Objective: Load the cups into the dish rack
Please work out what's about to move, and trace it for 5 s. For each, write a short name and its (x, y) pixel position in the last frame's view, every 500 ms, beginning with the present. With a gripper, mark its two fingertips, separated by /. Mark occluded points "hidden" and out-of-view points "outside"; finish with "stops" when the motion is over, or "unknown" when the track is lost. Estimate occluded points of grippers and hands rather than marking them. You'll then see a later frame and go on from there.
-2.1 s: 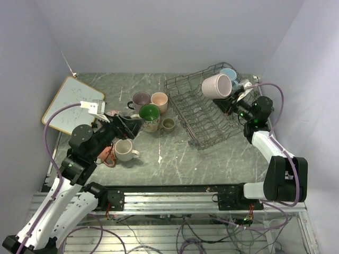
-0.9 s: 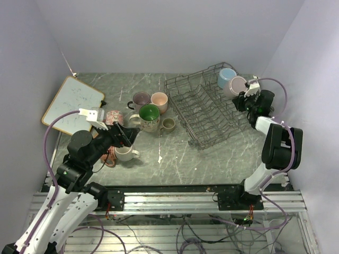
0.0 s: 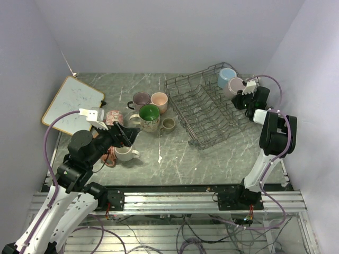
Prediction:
pale pink mug: (234, 88) (233, 88) (230, 89) (228, 89) stops
robot's left gripper: (124, 126)/(138, 127) (124, 126)/(139, 127) (124, 126)/(139, 127) (124, 126)/(139, 128) (124, 127)/(138, 128) (122, 128)/(137, 129) (122, 130)/(135, 131) (124, 132)/(137, 132) (128, 130)/(141, 130) (139, 119)/(153, 121) (150, 103)/(166, 112)
robot's right gripper: (233, 100)/(235, 99) (232, 99)/(234, 99) (229, 101)/(231, 101) (227, 100)/(229, 100) (225, 100)/(230, 99) (224, 96)/(234, 94) (224, 94)/(236, 91) (223, 97)/(235, 92) (218, 106)/(228, 97) (216, 116)/(224, 103) (216, 120)/(223, 107)

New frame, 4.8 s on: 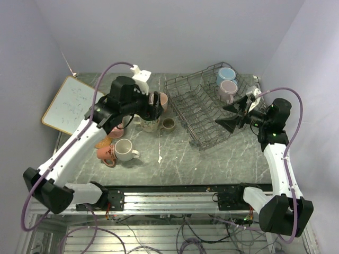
robot's left gripper: (148, 104)/(164, 111) (153, 100)/(168, 111) (157, 109)/(169, 121) (154, 113)/(164, 126) (153, 115)/(161, 126) (151, 118)/(157, 124) (151, 119)/(156, 124) (153, 122)/(155, 123) (155, 123)/(155, 123) (151, 124)/(151, 124) (149, 125)/(150, 125)

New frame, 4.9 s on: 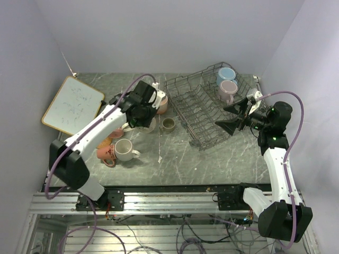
floral mug with green interior: (142, 120) (150, 117) (160, 114) (166, 105) (172, 98) (184, 104) (197, 109) (203, 109) (205, 109) (207, 108) (212, 106)
robot's left gripper: (149, 124)/(149, 125) (153, 121)/(153, 121) (159, 117)/(159, 117) (162, 106)/(162, 106) (162, 100)/(162, 100) (176, 107)/(176, 107) (189, 111)/(189, 111) (196, 112)/(196, 112) (198, 113)/(198, 113) (197, 112)/(197, 112) (194, 113)/(192, 115)
robot's right gripper: (216, 121)/(223, 108) (215, 123)/(222, 109) (214, 126)/(219, 112) (213, 127)/(217, 113) (210, 129)/(212, 114) (204, 135)/(203, 119) (201, 134)/(200, 123) (201, 132)/(199, 123) (201, 128)/(200, 124) (201, 126)/(200, 125) (203, 127)/(202, 127)

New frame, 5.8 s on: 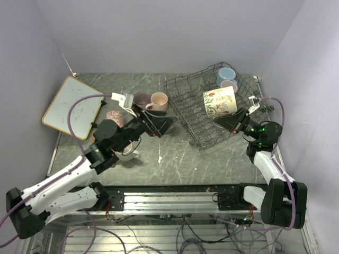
floral mug with green interior: (220, 103) (227, 94) (240, 90) (249, 92) (250, 95) (250, 94) (248, 95) (245, 96) stops
robot's left gripper: (166, 112)/(176, 117) (145, 119)/(163, 128) (132, 123)/(150, 132) stops
robot's right gripper: (214, 118)/(215, 118) (221, 108)/(222, 108) (239, 101)/(240, 101) (245, 107)/(247, 107) (247, 107)/(249, 108) (248, 106)/(250, 107) (246, 108)/(248, 109) (244, 108)/(246, 108) (243, 106)/(247, 106) (243, 104)/(252, 103) (245, 98)/(256, 97)

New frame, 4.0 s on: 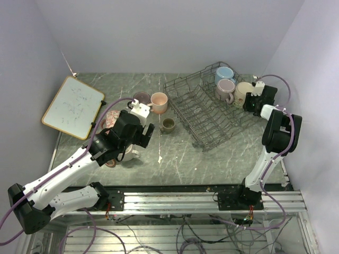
robot's right gripper: (243, 106)/(247, 106) (243, 103)/(252, 102) (246, 98)/(256, 98) (246, 97)/(250, 97) (245, 105)/(246, 105) (250, 103)/(251, 103) (250, 103)/(251, 103) (250, 101)/(252, 101) (248, 104)/(250, 104) (248, 105)/(249, 105) (239, 106)/(242, 105)

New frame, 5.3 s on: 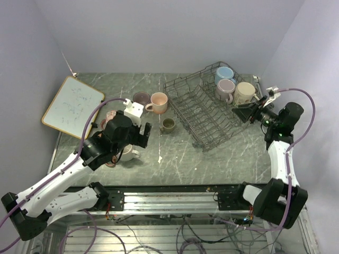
white speckled mug: (125, 150) (125, 150) (125, 150) (125, 150) (125, 150) (125, 150) (126, 150) (126, 150) (126, 150) (134, 139) (147, 119)
robot's left gripper: (131, 125)/(149, 133) (139, 137)/(155, 141) (129, 144)/(146, 139) (122, 144)/(139, 135) (123, 144)/(133, 136) (125, 144)/(131, 138) (125, 143)/(129, 139) (128, 142)/(130, 140) (131, 142)/(132, 141) (137, 137)/(137, 137) (157, 119)/(157, 119)
robot's right gripper: (233, 108)/(238, 105) (226, 115)/(231, 109) (220, 121)/(224, 114) (219, 121)/(223, 115) (218, 122)/(223, 115) (218, 122)/(223, 115) (218, 122)/(223, 115) (218, 122)/(223, 115) (218, 122)/(222, 115) (216, 123)/(220, 115) (207, 130)/(209, 120)

